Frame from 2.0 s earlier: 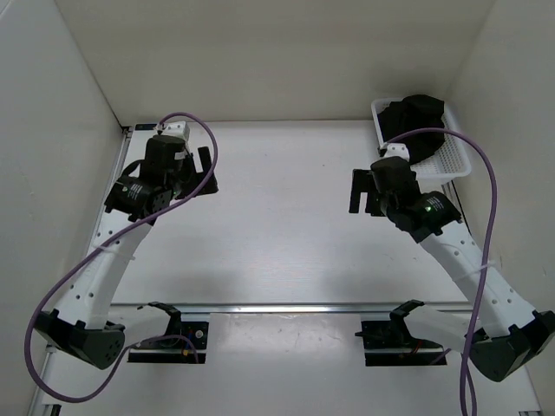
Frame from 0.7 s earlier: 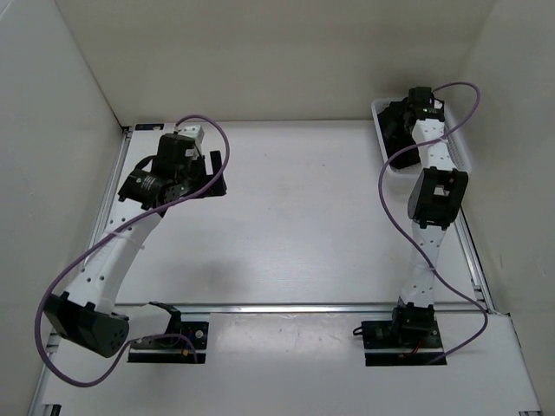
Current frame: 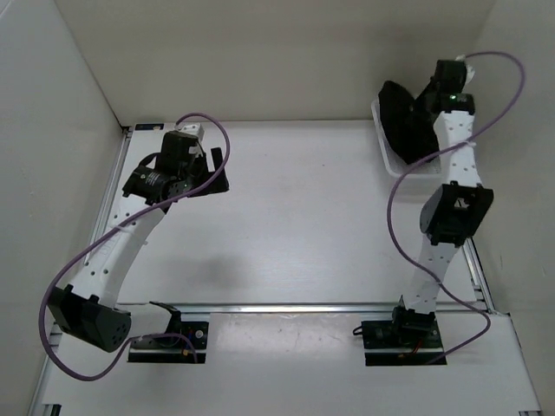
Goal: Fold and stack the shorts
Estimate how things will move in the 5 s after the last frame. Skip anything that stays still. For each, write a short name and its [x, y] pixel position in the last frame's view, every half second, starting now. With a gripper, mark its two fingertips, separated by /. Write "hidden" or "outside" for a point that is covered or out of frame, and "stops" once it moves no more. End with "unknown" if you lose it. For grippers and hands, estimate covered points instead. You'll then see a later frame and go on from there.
black shorts: [409, 122] [373, 156] [320, 232] [316, 231] [315, 229] [301, 210] [300, 191] [291, 201] [287, 200] [290, 185] [280, 176]
robot's left gripper: [197, 188]/[227, 183] [177, 182]/[207, 172] [211, 211]/[217, 209] [232, 235]/[257, 231] [252, 229]/[252, 229] [240, 204]/[241, 204] [271, 207]/[295, 208] [206, 209]/[231, 199] [204, 206]/[225, 196] [215, 168]/[215, 168] [208, 201]/[230, 194]
robot's right gripper: [416, 110]/[416, 110] [344, 101]/[344, 101] [349, 196]/[350, 196] [326, 263]/[353, 270] [326, 262]/[340, 272] [327, 200]/[327, 200] [335, 151]/[358, 163] [320, 233]/[340, 246] [293, 235]/[312, 246] [317, 193]/[317, 193] [361, 187]/[361, 187]

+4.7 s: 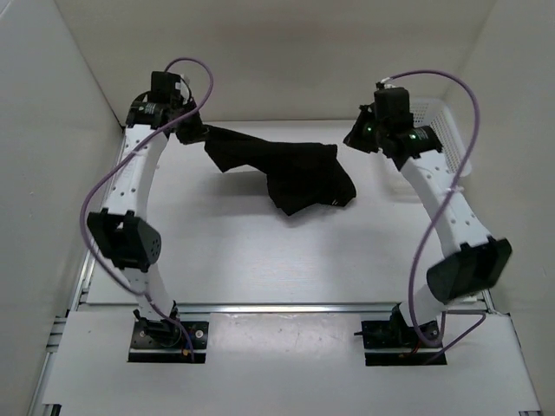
black shorts: [290, 169] [271, 183] [258, 192] [258, 192] [287, 165] [316, 159] [330, 168] [332, 167] [329, 168] [302, 174] [285, 194]
robot's left gripper: [210, 139]/[210, 139] [201, 232]/[215, 226] [183, 257]/[206, 241] [201, 247]/[201, 247] [177, 165]/[177, 165] [220, 191]/[221, 190] [287, 217]/[306, 213] [264, 194]/[283, 184] [279, 182]/[279, 182] [226, 149]/[226, 149] [197, 184]/[216, 173]
robot's right gripper: [344, 141]/[344, 141] [346, 236]/[363, 240] [301, 185]/[323, 195] [295, 171]/[299, 173] [318, 117]/[318, 117] [351, 135]/[351, 135] [380, 152]/[380, 152] [380, 148]/[380, 148] [376, 148]/[376, 148] [378, 164]/[378, 164] [351, 219]/[373, 227]

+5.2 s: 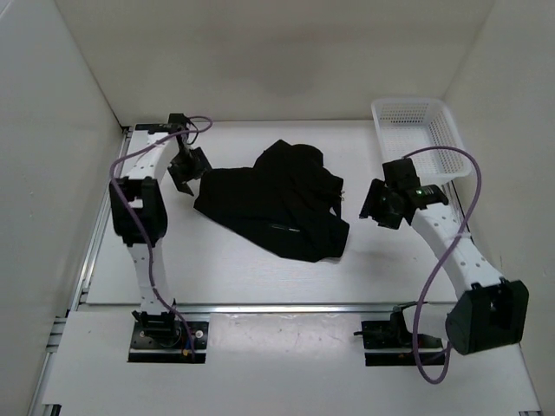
black shorts: [281, 201] [281, 201] [282, 202] [283, 180] [283, 199] [285, 208] [282, 222] [281, 230] [279, 220] [292, 172] [292, 205]
robot's left gripper: [194, 194]/[213, 184] [201, 222]/[223, 211] [218, 217]/[219, 216] [206, 171]/[206, 171] [201, 184]/[201, 184] [204, 195]/[204, 195] [215, 243]/[215, 243] [214, 240]/[214, 240] [216, 226]/[216, 226] [215, 151]/[215, 151] [209, 255]/[225, 249]
robot's right gripper: [361, 216]/[378, 223] [332, 249]/[355, 261] [320, 240]/[339, 254] [337, 176]/[337, 176] [352, 210]/[352, 210] [359, 217]/[359, 217] [360, 247]/[368, 252] [326, 265]/[342, 275] [318, 234]/[318, 234] [356, 133]/[356, 133] [364, 244]/[376, 252]

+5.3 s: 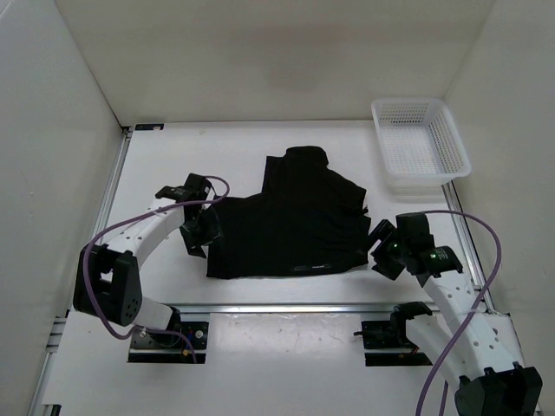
black shorts: [292, 222] [292, 222] [293, 216] [304, 174] [282, 208] [265, 232] [269, 211] [272, 209] [276, 228] [279, 237] [279, 237]
robot's left gripper: [205, 256]/[224, 248] [202, 283]/[224, 268] [219, 262]/[219, 262] [197, 140]/[197, 140] [113, 137]/[113, 137] [180, 128]/[180, 128] [209, 141]/[209, 141] [202, 173]/[202, 173] [209, 239]/[209, 239] [201, 248]/[226, 236] [188, 231]/[210, 221]
robot's right gripper: [355, 249]/[373, 266] [347, 259]/[361, 276] [355, 255]/[355, 255] [378, 154]/[378, 154] [403, 158]/[403, 158] [368, 171]/[368, 171] [338, 172]/[338, 172] [342, 184]/[342, 184] [358, 229]/[358, 229] [354, 250]/[381, 263] [346, 256]/[362, 278]

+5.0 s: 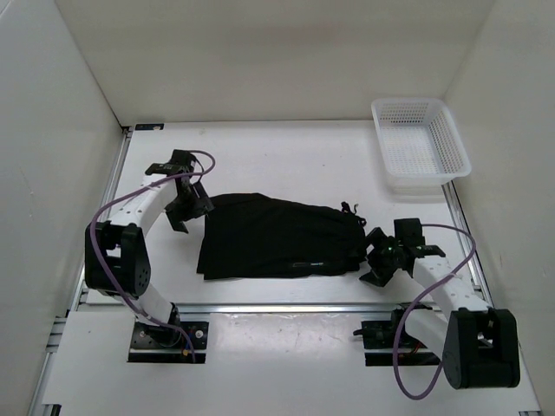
black shorts: [279, 237] [280, 233] [296, 220] [298, 214] [281, 215] [265, 217] [263, 218] [262, 217] [259, 217] [250, 208] [244, 200]
robot's left gripper: [187, 231]/[209, 220] [179, 231]/[197, 219] [211, 240]/[211, 240] [226, 232]/[226, 232] [227, 232]/[227, 232] [224, 232]/[225, 232] [202, 211]/[205, 210] [230, 193]/[256, 190] [242, 199]/[243, 199] [234, 177]/[235, 177] [204, 192]/[228, 185]
robot's right gripper: [346, 255]/[360, 276] [359, 245]/[359, 245] [377, 213]/[378, 213] [378, 210]/[378, 210] [323, 184]/[323, 184] [235, 221]/[261, 205] [301, 188]/[306, 188] [292, 211]/[318, 215] [294, 198]/[311, 206] [287, 196]/[287, 196] [286, 186]/[299, 192]

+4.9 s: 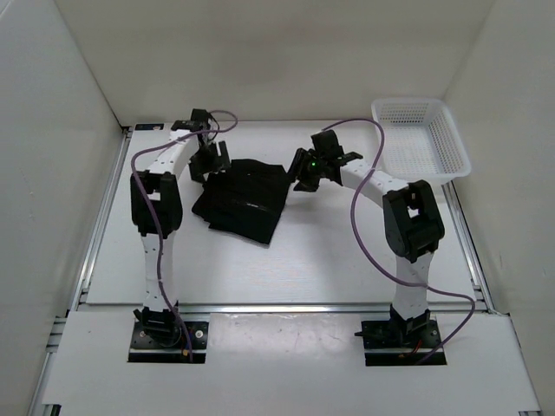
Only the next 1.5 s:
black shorts: [244, 199] [244, 200] [245, 201] [252, 208]
robot's left gripper: [208, 184]/[230, 177] [193, 170]/[212, 165] [210, 208]/[210, 208] [203, 216]/[225, 210]
robot's right gripper: [282, 182]/[294, 188] [278, 196]/[279, 196] [272, 203]/[273, 203] [276, 193]/[301, 196]

